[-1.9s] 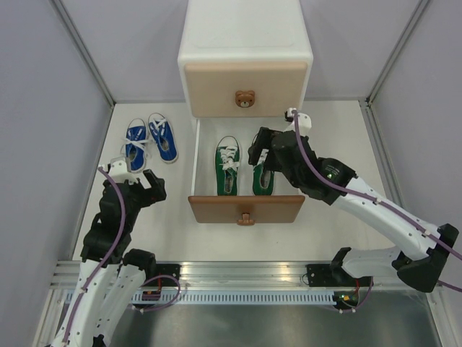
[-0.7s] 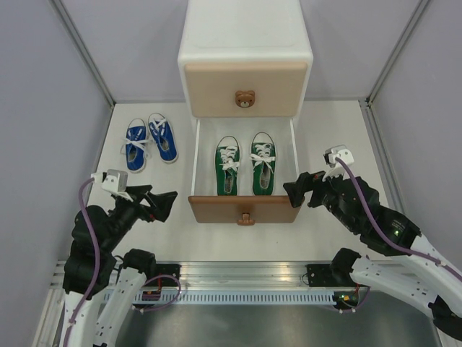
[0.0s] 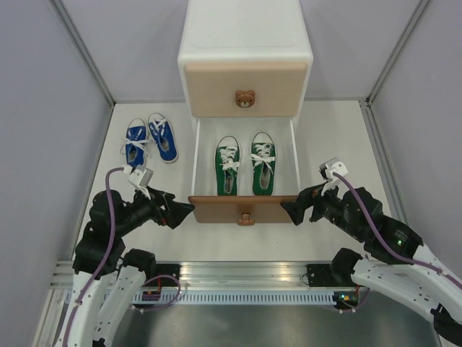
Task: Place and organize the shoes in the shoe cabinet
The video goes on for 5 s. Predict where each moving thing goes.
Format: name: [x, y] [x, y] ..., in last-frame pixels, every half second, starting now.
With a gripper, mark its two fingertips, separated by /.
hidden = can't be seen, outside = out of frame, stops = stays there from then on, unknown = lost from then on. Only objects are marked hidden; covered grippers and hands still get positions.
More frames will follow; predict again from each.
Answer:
brown drawer: [245, 172] [245, 171] [242, 164] [243, 154] [243, 145] [244, 137] stops
green sneaker: [227, 167] [227, 166] [226, 157] [227, 145] [227, 131] [227, 124] hidden hidden hidden hidden hidden
green sneaker: [263, 165] [263, 164] [261, 155] [261, 143] [261, 130] [261, 123] hidden hidden hidden hidden hidden
robot's left gripper: [175, 195]/[193, 205] [181, 199]/[198, 205] [178, 186]/[196, 187] [180, 172]/[199, 171] [184, 155]/[203, 150] [185, 140]/[204, 132] [183, 137]/[203, 129] [152, 148]/[175, 142] [141, 177]/[166, 171] [143, 185]/[167, 179] [140, 185]/[165, 179]
robot's right gripper: [281, 202]/[303, 190] [279, 207]/[301, 195] [281, 191]/[306, 181] [280, 171]/[308, 165] [281, 152]/[309, 150] [277, 138]/[303, 138] [277, 135]/[303, 135] [294, 136]/[321, 137] [269, 127]/[297, 124] [235, 109]/[265, 107] [232, 99]/[259, 100]

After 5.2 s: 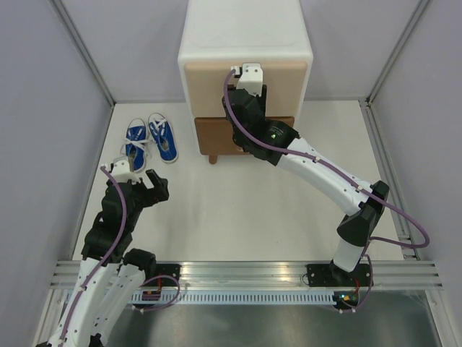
beige drawer: [245, 89] [247, 93] [249, 106] [248, 111] [248, 111] [248, 111] [249, 111] [249, 114] [250, 121] [251, 125] [250, 128]
robot's right gripper: [238, 100]/[256, 100] [239, 106]/[258, 106] [245, 139]/[265, 138] [249, 168]/[251, 168] [238, 168]/[272, 165] [238, 140]/[269, 141] [241, 138]/[261, 138] [240, 150]/[261, 148] [241, 161]/[262, 159] [243, 172]/[265, 168] [239, 180]/[260, 176]

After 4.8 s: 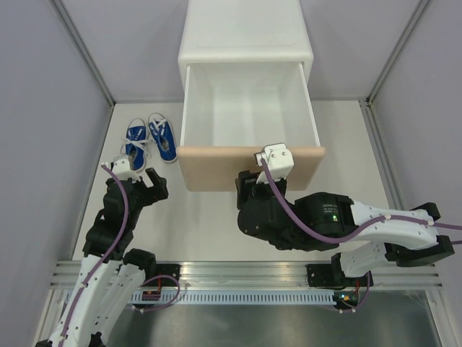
robot's left gripper: [139, 185]/[164, 179] [139, 185]/[164, 179] [139, 185]/[164, 179] [139, 185]/[164, 179] [139, 186]/[164, 179] [139, 186]/[164, 179] [139, 186]/[164, 179] [140, 186]/[166, 180] [147, 178]/[170, 172] [146, 149]/[161, 140] [155, 145]/[162, 141]
robot's right gripper: [239, 179]/[260, 175] [240, 182]/[261, 177] [244, 184]/[264, 180] [237, 195]/[268, 185] [240, 165]/[274, 154] [234, 90]/[268, 87] [339, 67]/[373, 76] [359, 125]/[390, 138] [341, 152]/[368, 163] [334, 156]/[362, 165] [334, 157]/[362, 165]

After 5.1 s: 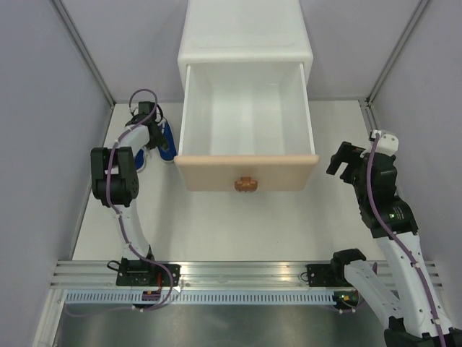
blue sneaker: [163, 137] [161, 139] [153, 130] [143, 100] [172, 82] [237, 95] [252, 101] [253, 106] [254, 113] [253, 121] [259, 114]
robot's left gripper: [155, 146]/[160, 144] [158, 145]/[158, 145] [148, 136]/[148, 136] [148, 118]/[148, 118] [149, 87]/[149, 87] [219, 108]/[219, 108] [241, 118]/[241, 118] [241, 122]/[241, 122] [244, 123]/[244, 123] [241, 139]/[241, 139] [249, 128]/[249, 128]
robot's right gripper: [334, 157]/[362, 165] [332, 158]/[361, 165] [333, 158]/[362, 164] [333, 159]/[362, 165] [336, 162]/[365, 168] stops

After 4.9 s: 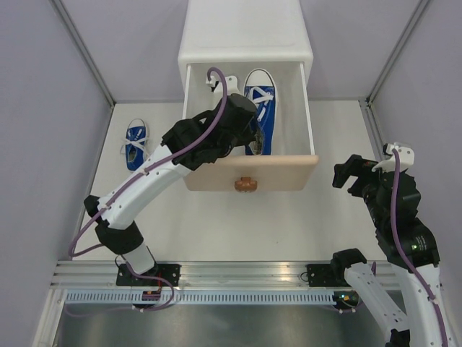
robot's left gripper: [248, 128]/[248, 128] [249, 128]/[249, 128] [241, 126]/[258, 120] [229, 118]/[257, 109] [185, 88]/[215, 83] [124, 94]/[151, 84] [114, 148]/[131, 136] [116, 151]/[131, 141] [120, 160]/[132, 153] [125, 160]/[130, 158] [127, 158]/[127, 158]
robot's right gripper: [337, 165]/[366, 171] [336, 164]/[365, 170] [336, 163]/[366, 168] [339, 161]/[369, 167] [339, 161]/[369, 167] [335, 162]/[365, 167] [324, 168]/[351, 172] [321, 171]/[349, 172] stops

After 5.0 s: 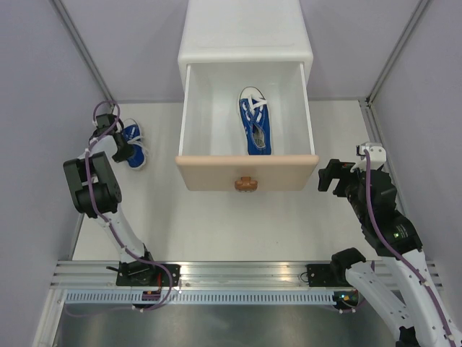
blue sneaker: [134, 144] [126, 135] [141, 116] [137, 71] [215, 81] [228, 98] [229, 109] [228, 113] stops
robot's left gripper: [128, 158]/[128, 158] [125, 153]/[125, 153] [139, 144]/[139, 144] [128, 107]/[128, 107] [198, 106]/[198, 106] [210, 120]/[210, 120] [209, 131]/[209, 131] [211, 132]/[211, 132] [207, 132]/[207, 132] [212, 135]/[212, 135] [212, 133]/[212, 133]
robot's right gripper: [320, 170]/[349, 172] [324, 170]/[352, 171] [325, 171]/[354, 173] [326, 172]/[355, 174] [325, 171]/[353, 173] [325, 171]/[353, 173] [324, 171]/[353, 173] [323, 171]/[351, 173] [321, 166]/[349, 167] [318, 164]/[347, 164] [318, 161]/[347, 161]

